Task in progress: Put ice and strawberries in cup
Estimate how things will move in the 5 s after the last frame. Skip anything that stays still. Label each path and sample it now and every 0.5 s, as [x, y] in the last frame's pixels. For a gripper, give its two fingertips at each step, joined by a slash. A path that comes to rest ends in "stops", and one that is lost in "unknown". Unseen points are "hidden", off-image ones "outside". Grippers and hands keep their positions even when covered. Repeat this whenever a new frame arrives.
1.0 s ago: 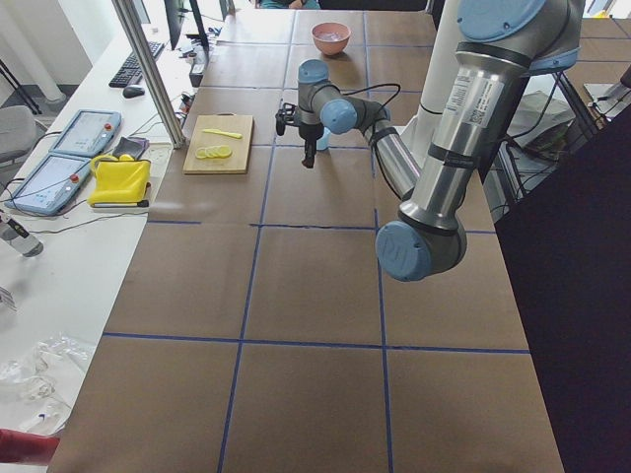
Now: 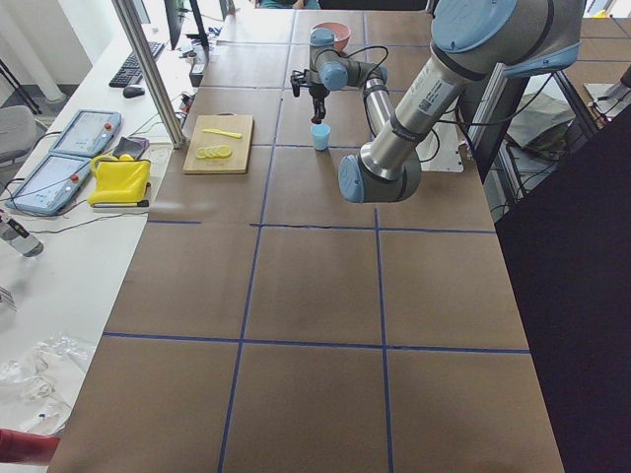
black robot gripper: [314, 122]/[318, 123] [317, 125]/[321, 126] [318, 130]/[322, 131] [291, 177]/[296, 178] [264, 223]/[270, 225] [260, 279]/[266, 281] [273, 336]/[279, 338] [274, 354]/[280, 356] [271, 354]/[277, 356] stops

